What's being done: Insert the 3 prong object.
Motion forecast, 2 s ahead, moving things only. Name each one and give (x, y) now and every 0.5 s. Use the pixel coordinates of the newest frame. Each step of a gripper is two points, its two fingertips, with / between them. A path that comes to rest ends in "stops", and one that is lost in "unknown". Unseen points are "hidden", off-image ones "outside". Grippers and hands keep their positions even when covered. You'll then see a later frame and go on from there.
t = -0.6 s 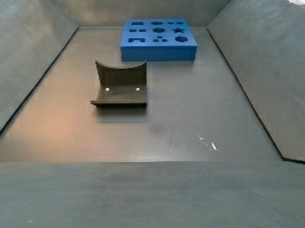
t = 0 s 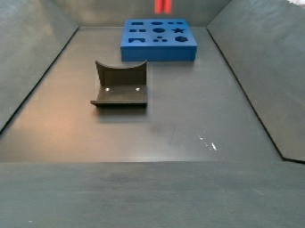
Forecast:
red three-prong peg: (163, 4) (161, 10) (160, 17) (161, 21) (161, 26)
robot gripper: outside outside (148, 17)/(170, 17) (150, 19)/(172, 18) (151, 26)/(171, 26)

